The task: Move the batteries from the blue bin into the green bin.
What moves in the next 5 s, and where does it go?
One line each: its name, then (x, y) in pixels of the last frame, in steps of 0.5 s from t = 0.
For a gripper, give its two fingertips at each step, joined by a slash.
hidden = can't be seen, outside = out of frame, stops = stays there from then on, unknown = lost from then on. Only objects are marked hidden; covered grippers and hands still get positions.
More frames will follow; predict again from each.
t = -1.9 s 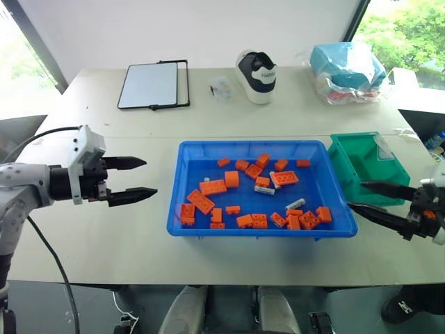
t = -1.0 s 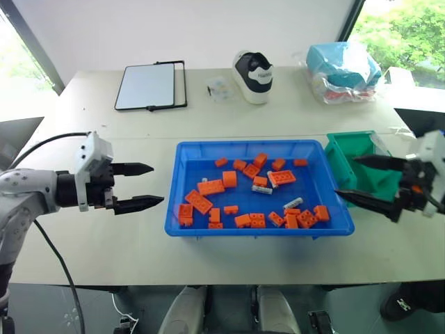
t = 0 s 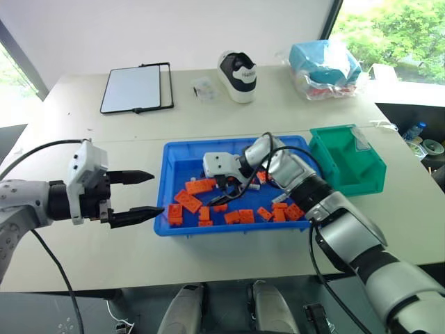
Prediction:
white battery: (193, 185) (191, 185) (190, 186) (186, 186) (187, 186) (186, 186) (181, 187) hidden hidden hidden hidden
white battery: (250, 186) (247, 186) (246, 186) (241, 185) hidden hidden hidden hidden hidden (250, 185) (250, 185)
white battery: (280, 198) (277, 198) (277, 197) (271, 196) hidden hidden hidden hidden hidden (278, 196) hidden
long orange brick: (199, 186) (196, 186) (199, 176) (240, 159) (246, 163) hidden hidden hidden hidden (252, 164) (253, 164)
square orange brick: (216, 180) hidden (218, 182) (214, 181) (214, 181) hidden hidden hidden hidden (232, 181) (233, 181)
long orange brick: (269, 175) (266, 174) (265, 173) (260, 173) hidden hidden hidden hidden hidden (266, 173) hidden
left gripper: (155, 177)/(165, 209) (156, 171)/(167, 203) (159, 168)/(170, 200) (163, 164)/(173, 195) (147, 174)/(157, 204) (143, 173)/(154, 203) (144, 173)/(156, 203) (150, 170)/(161, 200) (159, 167)/(169, 197) (167, 163)/(176, 193) (170, 169)/(179, 199)
right gripper: (201, 175)/(207, 205) (201, 178)/(199, 201) (202, 168)/(202, 184) (229, 144)/(222, 168) (196, 165)/(185, 194) (179, 181)/(175, 191) (179, 184)/(176, 190) (202, 176)/(197, 185) (235, 163)/(226, 178) (269, 150)/(256, 170) (253, 176)/(245, 196)

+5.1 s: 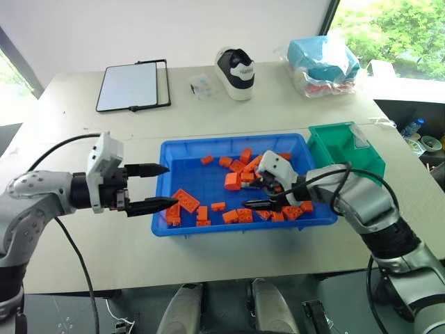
white battery: hidden hidden hidden hidden (346, 179) hidden hidden hidden hidden hidden (342, 164)
white battery: (250, 185) (249, 179) (255, 176) (286, 156) (318, 136) hidden hidden hidden hidden hidden (339, 160)
white battery: (259, 174) (258, 173) (257, 173) (258, 174) (259, 175) (258, 174) (257, 174) (257, 174) (255, 174) (282, 142) hidden
square orange brick: (233, 181) (231, 181) (231, 181) (234, 182) (236, 182) (234, 182) (234, 182) (233, 182) (233, 182) (232, 191) (229, 191)
long orange brick: hidden hidden hidden hidden (278, 169) (275, 168) (274, 168) hidden hidden (270, 162) (266, 161)
small orange brick: (248, 177) (246, 172) (246, 172) (246, 173) (246, 174) (245, 173) (244, 173) (243, 173) (243, 173) (236, 175) (232, 175)
left gripper: (170, 170)/(179, 200) (168, 166)/(179, 197) (168, 162)/(178, 194) (169, 163)/(179, 194) (170, 164)/(180, 194) (171, 164)/(181, 194) (173, 164)/(182, 194) (171, 163)/(181, 194) (171, 162)/(181, 193) (172, 159)/(182, 190) (179, 156)/(188, 187)
right gripper: (248, 184)/(241, 203) (252, 175)/(243, 199) (259, 169)/(251, 187) (289, 152)/(283, 164) (319, 134)/(315, 141) (316, 147)/(309, 155) (269, 161)/(257, 173) (259, 166)/(245, 182) (257, 167)/(245, 185) (286, 144)/(282, 150) (344, 145)/(339, 148)

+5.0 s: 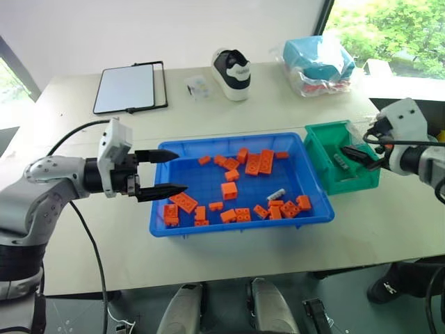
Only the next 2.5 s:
white battery: (342, 164) hidden hidden hidden hidden (350, 174)
white battery: (339, 160) hidden hidden hidden hidden (348, 163)
left gripper: (179, 156)/(188, 187) (179, 157)/(188, 189) (172, 161)/(182, 193) (175, 159)/(185, 190) (177, 155)/(187, 186) (173, 154)/(183, 182)
right gripper: (344, 145)/(339, 148) (287, 173)/(296, 206) (273, 174)/(286, 202) (296, 159)/(299, 182) (327, 136)/(316, 156) (357, 116)/(337, 138)

